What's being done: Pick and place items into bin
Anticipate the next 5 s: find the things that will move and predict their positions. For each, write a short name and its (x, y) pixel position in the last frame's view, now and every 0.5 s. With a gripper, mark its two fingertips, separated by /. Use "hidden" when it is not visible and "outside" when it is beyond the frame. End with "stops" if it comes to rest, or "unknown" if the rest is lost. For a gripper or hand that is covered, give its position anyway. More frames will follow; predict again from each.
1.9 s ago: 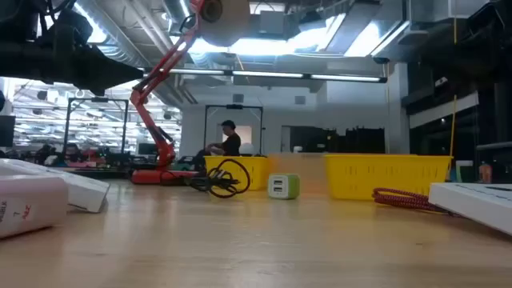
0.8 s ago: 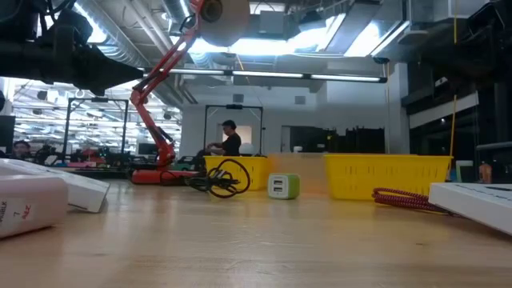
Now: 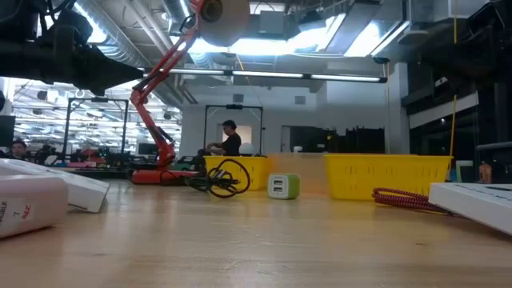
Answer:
robot's left gripper: (142, 74)/(142, 74) (142, 74)/(142, 74) (142, 74)/(142, 74) (142, 74)/(142, 74) (142, 74)/(142, 74) (142, 74)/(142, 74) (141, 73)/(141, 72) (136, 63)/(136, 63) (146, 53)/(146, 53) (147, 62)/(147, 62) (121, 44)/(121, 44)
robot's right gripper: (418, 63)/(418, 63) (418, 63)/(418, 63) (418, 63)/(418, 63) (418, 63)/(418, 63) (418, 62)/(418, 63) (417, 61)/(417, 61) (417, 56)/(417, 57) (412, 62)/(412, 62) (395, 68)/(395, 68) (394, 69)/(394, 69) (377, 64)/(377, 64)

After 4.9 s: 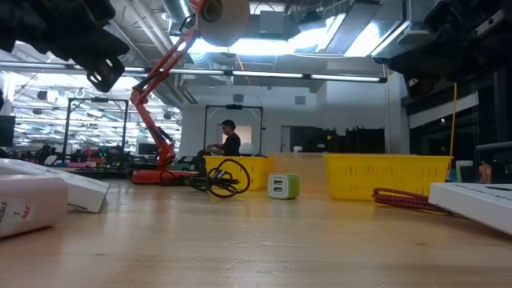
robot's left gripper: (124, 48)/(124, 48) (105, 39)/(105, 39) outside outside outside outside outside outside (12, 142)/(17, 114) (27, 168)/(34, 140) (28, 173)/(37, 147)
robot's right gripper: (383, 71)/(383, 71) (358, 70)/(358, 70) (355, 49)/(355, 49) (353, 40)/(353, 40) stops

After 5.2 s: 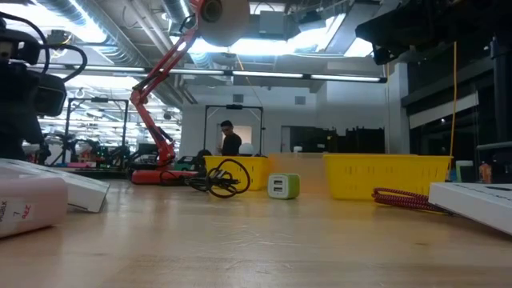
flat white product box: (46, 185) (46, 185) (46, 185) (56, 187) (80, 198) (82, 198) (86, 199) (86, 199) (86, 199) (67, 195) (82, 194)
robot's left gripper: (32, 170)/(40, 142) (31, 178)/(39, 151) (27, 188)/(35, 161) (30, 192)/(38, 164) (41, 196)/(48, 172) (38, 196)/(43, 174) (39, 193)/(44, 172) (38, 197)/(42, 179) (24, 210)/(25, 198) outside (31, 200)/(31, 200)

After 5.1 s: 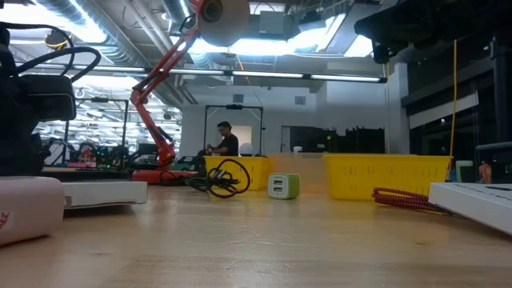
flat white product box: (86, 194) (108, 192) (128, 190) (128, 190) (130, 189) (133, 189) (133, 189) (133, 188) (133, 184) (134, 174) (141, 162)
robot's left gripper: (37, 199)/(37, 199) (58, 198)/(58, 198) (74, 197)/(74, 197) (73, 197)/(73, 197) (73, 198)/(73, 198) (72, 200)/(72, 200) (71, 200)/(71, 200) (68, 201)/(68, 201) (68, 200)/(68, 200) (75, 198)/(75, 198) (95, 184)/(95, 184)
robot's right gripper: (352, 36)/(352, 36) (338, 46)/(338, 46) (278, 86)/(278, 86) (229, 132)/(227, 126) (192, 184)/(187, 154) (190, 206)/(186, 172) (183, 209)/(180, 176) (191, 217)/(185, 186) (180, 200)/(176, 174) (175, 191)/(172, 169) (180, 177)/(180, 173)

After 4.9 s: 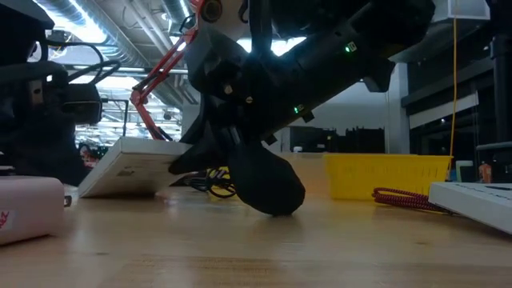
flat white product box: (136, 167) (162, 142) (210, 85) (248, 74) (287, 68) (300, 75) (306, 103) (311, 114) (319, 124) (323, 135) (318, 151)
robot's left gripper: (91, 188)/(91, 188) (107, 165)/(107, 165) (142, 108)/(142, 108) (152, 75)/(152, 75) (167, 62)/(167, 62) (188, 69)/(188, 69) (190, 72)/(190, 72) (190, 72)/(190, 72) (190, 72)/(190, 72) (190, 72)/(190, 72) (191, 67)/(191, 67)
robot's right gripper: (177, 180)/(176, 177) (198, 141)/(198, 138) (236, 86)/(236, 85) (293, 69)/(293, 69) (322, 72)/(322, 73) (316, 80)/(316, 80) (318, 103)/(318, 104) (325, 109)/(326, 110) (333, 118)/(334, 119) (336, 132)/(337, 133) (330, 150)/(330, 152)

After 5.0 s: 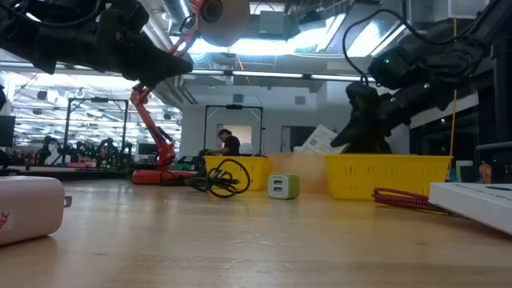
flat white product box: (318, 151) (317, 162) hidden hidden hidden hidden hidden hidden hidden hidden hidden
robot's left gripper: (191, 67)/(191, 67) (191, 67)/(191, 67) (191, 67)/(191, 67) (186, 77)/(186, 77) (179, 54)/(178, 54) (148, 29)/(148, 29) (88, 45)/(88, 45) (3, 96)/(3, 96) outside outside outside
robot's right gripper: (330, 150)/(330, 152) (328, 149)/(331, 154) (314, 122)/(316, 127) (304, 110)/(305, 111) (294, 68)/(294, 68) (309, 40)/(309, 40) (314, 51)/(314, 51) (315, 56)/(315, 56) (319, 68)/(319, 68) stops

